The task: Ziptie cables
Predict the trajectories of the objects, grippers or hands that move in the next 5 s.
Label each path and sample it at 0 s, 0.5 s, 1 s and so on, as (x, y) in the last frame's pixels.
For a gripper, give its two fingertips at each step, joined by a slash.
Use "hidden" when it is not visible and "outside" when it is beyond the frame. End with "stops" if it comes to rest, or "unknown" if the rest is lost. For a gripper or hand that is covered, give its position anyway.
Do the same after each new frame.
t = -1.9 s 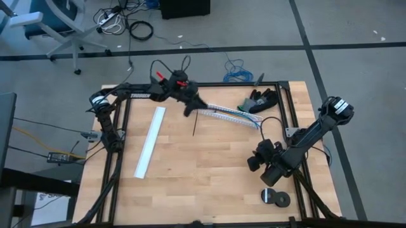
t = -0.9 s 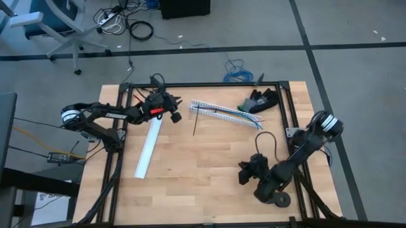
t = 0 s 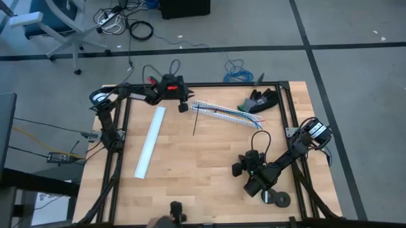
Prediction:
white slotted cable duct with wires: (226, 115) (226, 118) (226, 121) (225, 125) (225, 125) (225, 125) (222, 123) (218, 121) (212, 131) (205, 141) (205, 141)
black and grey work gloves: (259, 101) (257, 100) (256, 99) (254, 98) (254, 98) (254, 98) (251, 96) (247, 94) stops
black zip tie: (196, 120) (202, 131) (207, 141) (213, 152) (213, 152) (213, 152) (213, 152) (213, 153) (223, 154) (234, 155) (237, 153)
black zip tie: hidden hidden hidden (224, 130) (224, 131) (225, 131) (222, 130) (219, 129) (218, 133) (216, 137) (216, 137)
robot's left gripper: (194, 92)/(194, 95) (194, 99)/(194, 101) (188, 126)/(187, 127) (187, 153)/(187, 154) (192, 145)/(192, 145) (186, 131)/(186, 131) (192, 128)/(192, 128) (198, 135)/(198, 135) (208, 152)/(208, 152) (214, 147)/(214, 147) (210, 134)/(210, 134)
robot's right gripper: (240, 155)/(240, 155) (244, 145)/(244, 145) (245, 130)/(245, 130) (228, 131)/(228, 131) (229, 144)/(229, 144) (238, 144)/(238, 144) (241, 126)/(241, 126) (228, 120)/(228, 120) (214, 125)/(214, 125) (214, 142)/(214, 142) (216, 149)/(216, 149)

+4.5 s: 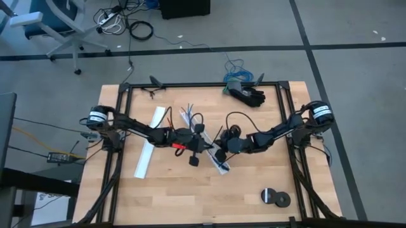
black zip tie: (234, 155) (237, 153) (241, 149) (246, 137) (240, 136) stops
black zip tie: (216, 137) (216, 137) (218, 135) (223, 127) (219, 130) stops
robot's left gripper: (214, 147)/(214, 147) (210, 134)/(210, 134) (208, 127)/(208, 127) (203, 128)/(203, 128) (202, 121)/(202, 122) (183, 114)/(183, 114) (165, 125)/(165, 125) (157, 137)/(157, 137) (157, 142)/(157, 142) (156, 137)/(159, 140) (156, 137)/(159, 140)
robot's right gripper: (214, 142)/(214, 142) (216, 149)/(216, 149) (215, 156)/(215, 156) (226, 148)/(226, 148) (223, 144)/(223, 144) (240, 152)/(240, 152) (243, 168)/(243, 168) (241, 185)/(241, 185) stops

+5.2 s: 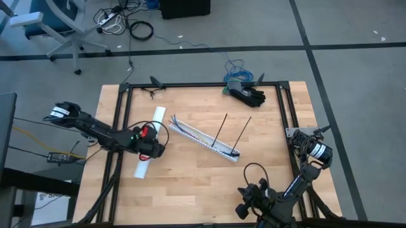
long white duct cover: (150, 142) (148, 139) (162, 136) (185, 133) (209, 139) (232, 150) (236, 158) (231, 166) (230, 174) (231, 179) (232, 181)
robot's left gripper: (155, 138)/(158, 140) (157, 139)/(157, 139) (158, 128)/(158, 128) (183, 128)/(183, 128) (204, 139)/(204, 139) (234, 151)/(234, 151) (240, 148)/(240, 148) (239, 146)/(238, 147) (236, 143)/(236, 143) (204, 132)/(204, 132) (177, 122)/(177, 123)
robot's right gripper: (239, 187)/(239, 187) (239, 187)/(239, 187) (239, 187)/(239, 187) (238, 184)/(238, 184) (249, 174)/(249, 174) (253, 169)/(253, 169) (253, 169)/(253, 169) (252, 171)/(252, 171) (253, 171)/(253, 171) (255, 176)/(255, 176) (249, 188)/(249, 188)

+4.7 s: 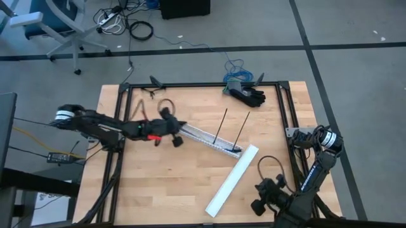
robot's left gripper: (188, 124)/(188, 124) (175, 124)/(175, 124) (174, 125)/(174, 125) (174, 125)/(174, 125) (175, 124)/(175, 125) (175, 124)/(175, 125) (175, 124)/(175, 125) (175, 124)/(175, 125) (178, 132)/(178, 132) (180, 140)/(180, 141) (180, 143)/(180, 144)
robot's right gripper: (256, 183)/(256, 183) (254, 195)/(254, 195) (267, 183)/(267, 183) (243, 176)/(243, 176) (243, 183)/(243, 183) (241, 182)/(240, 180) (243, 179)/(241, 176) (240, 179)/(240, 179) (243, 180)/(243, 180) (241, 177)/(241, 177) (233, 188)/(233, 184)

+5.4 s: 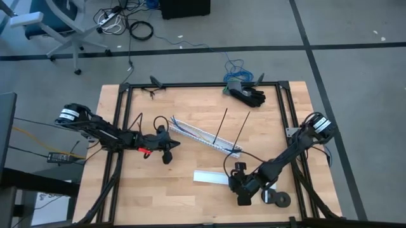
long white duct cover: (235, 179) (235, 177) (240, 153) (240, 151) (240, 149) (241, 149) (241, 149) (241, 149) (241, 149) (242, 149) (245, 148)
black zip tie: (240, 132) (240, 132) (240, 132) (237, 129) (233, 126) (239, 127) (240, 127) (240, 127) (240, 127) (239, 127) (234, 126)
robot's left gripper: (180, 143)/(180, 144) (181, 143)/(181, 144) (181, 143)/(181, 144) (181, 143)/(181, 143) (182, 142)/(182, 143) (184, 142)/(185, 146) (186, 142)/(187, 147) (191, 144)/(192, 149) (195, 150)/(195, 156) stops
robot's right gripper: (231, 188)/(231, 183) (231, 182)/(231, 182) (238, 160)/(238, 160) (233, 154)/(233, 154) (233, 150)/(233, 150) (236, 152)/(236, 151) (257, 166)/(257, 166) (254, 168)/(254, 168) (250, 161)/(252, 158) (249, 158)/(252, 152) (254, 152)/(254, 152)

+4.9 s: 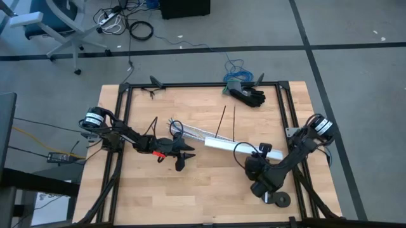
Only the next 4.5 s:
robot's left gripper: (195, 149)/(196, 155) (195, 149)/(196, 155) (196, 147)/(196, 153) (198, 145)/(199, 151) (198, 145)/(199, 151) (199, 144)/(200, 150) (199, 144)/(200, 150) (199, 143)/(200, 149) (203, 149)/(203, 155) (207, 149)/(207, 156)
robot's right gripper: (253, 152)/(253, 151) (258, 153)/(258, 152) (255, 155)/(255, 155) (252, 150)/(252, 150) (251, 150)/(251, 149) (248, 140)/(249, 136) (252, 133)/(254, 128) (255, 155)/(256, 151) (257, 174)/(258, 171) (256, 185)/(257, 184)

